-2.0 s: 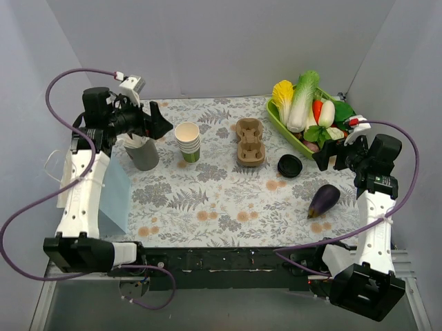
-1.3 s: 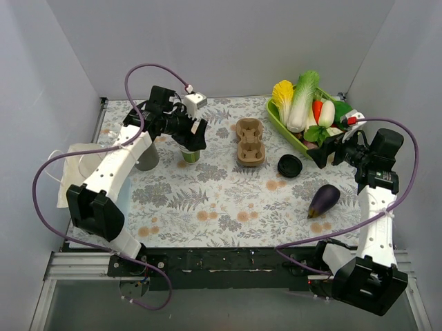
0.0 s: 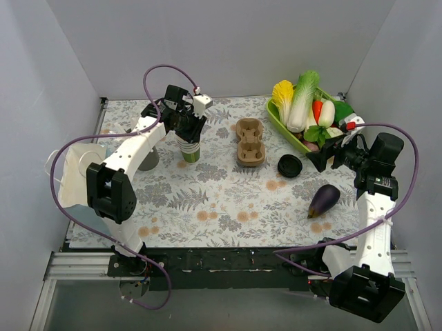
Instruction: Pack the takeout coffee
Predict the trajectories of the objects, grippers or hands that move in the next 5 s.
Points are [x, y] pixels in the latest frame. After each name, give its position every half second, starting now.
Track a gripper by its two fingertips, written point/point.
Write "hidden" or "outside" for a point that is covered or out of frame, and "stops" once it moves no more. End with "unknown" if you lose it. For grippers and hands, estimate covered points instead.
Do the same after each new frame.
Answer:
green paper cup: [188, 139] [188, 139] [188, 140] [190, 141] [191, 141] [193, 144] [195, 151] [197, 153] [195, 154] [193, 152] [193, 147]
stack of paper cups: [189, 144] [189, 144] [190, 145] [192, 147] [192, 147] [194, 150] [197, 158] [199, 161] [197, 161] stops
robot's left gripper: [195, 137]/[199, 140] [196, 138]/[198, 139] [196, 138]/[198, 139] [195, 134]/[196, 135] [196, 137]/[197, 139] [202, 142]/[203, 143] [200, 145]/[201, 146] stops
robot's right gripper: [307, 152]/[325, 140] [307, 153]/[325, 141] [306, 154]/[324, 142] [306, 154]/[323, 142] [303, 157]/[320, 146] [269, 156]/[280, 146] [229, 157]/[235, 152] [214, 142]/[219, 140] [205, 145]/[210, 144] stops

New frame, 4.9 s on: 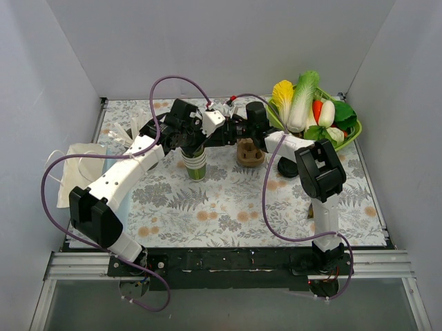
green paper cup: [193, 148] [192, 143] [187, 128] [208, 176] [219, 197] stops
robot's left gripper: [199, 148]/[200, 150] [196, 143]/[197, 144] [188, 131]/[189, 132] [219, 180]/[219, 182] [224, 199]/[225, 201] [223, 204]/[224, 205] [231, 194]/[233, 208] [199, 155]/[211, 174] [184, 147]/[199, 164] stops
robot's right gripper: [204, 145]/[211, 144] [205, 141]/[211, 137] [234, 120]/[246, 104] [277, 139]/[296, 119] [283, 136]/[303, 123] [291, 135]/[312, 121] [289, 166]/[302, 152] [284, 175]/[291, 162] [286, 173]/[292, 163] [286, 170]/[289, 165] [286, 169]/[287, 166]

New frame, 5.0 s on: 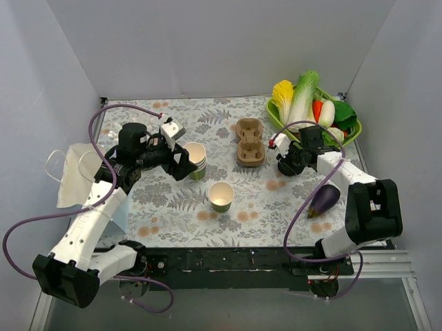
robot's right gripper: [285, 169]/[287, 166] [283, 170]/[286, 165] [283, 172]/[286, 167] [284, 172]/[284, 171] [283, 165]/[283, 165] [283, 169]/[283, 169] [282, 169]/[282, 169] [279, 169]/[281, 167] [278, 165]/[279, 164] [277, 164]/[277, 164] [278, 159]/[278, 159]

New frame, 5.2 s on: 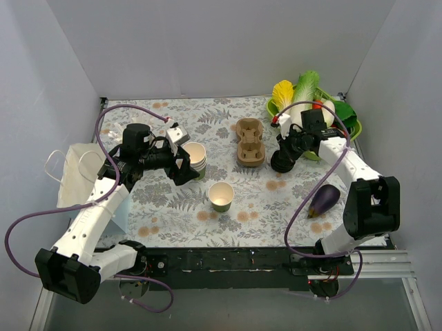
black cup lid: [283, 159] [283, 160] [283, 160] [283, 160] [283, 159] [283, 159] [282, 159] [274, 161] [258, 166] [245, 177] [236, 183]
robot's left gripper: [190, 156]/[200, 174] [191, 161]/[200, 178] [191, 162]/[200, 179] [191, 162]/[200, 179] [191, 162]/[200, 179] [191, 162]/[200, 179] [191, 162]/[200, 179] [197, 163]/[205, 182] [203, 158]/[209, 180] [201, 165]/[208, 186] [203, 166]/[211, 185]
robot's right gripper: [280, 156]/[280, 156] [276, 164]/[280, 159] [276, 165]/[278, 163] [277, 161]/[277, 161] [276, 162]/[278, 160] [276, 162]/[277, 162] [277, 162]/[277, 162] [278, 151]/[278, 151] [262, 150]/[262, 150] [247, 172]/[247, 172] [238, 180]/[238, 180]

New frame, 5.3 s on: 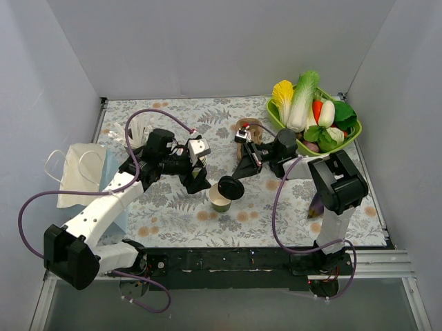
robot's left gripper: [204, 166]/[212, 186] [205, 167]/[213, 186] [206, 168]/[214, 186] [206, 174]/[215, 191] [205, 179]/[216, 191] [202, 182]/[214, 188] [202, 186]/[214, 190] [202, 188]/[214, 191] [201, 193]/[213, 195] stops

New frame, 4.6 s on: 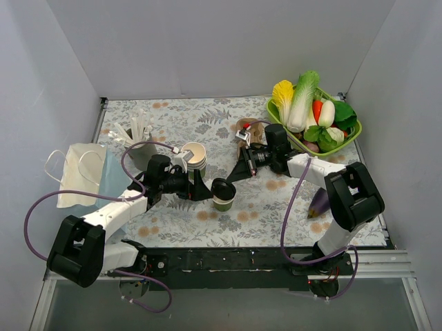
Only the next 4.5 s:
green paper cup: [223, 197] [223, 197] [222, 198] [221, 199] [220, 199] [219, 200] [219, 201] [217, 203] stops
black cup lid: [223, 189] [223, 190] [222, 191] [221, 192] [220, 192] [220, 194] [220, 194] [217, 197] stops
robot's right gripper: [226, 180]/[226, 180] [227, 180]/[227, 180] [227, 180]/[227, 180] [227, 180]/[228, 180] [227, 181]/[228, 181] [227, 183]/[228, 184] [227, 184]/[228, 184] [223, 188]/[224, 187] stops

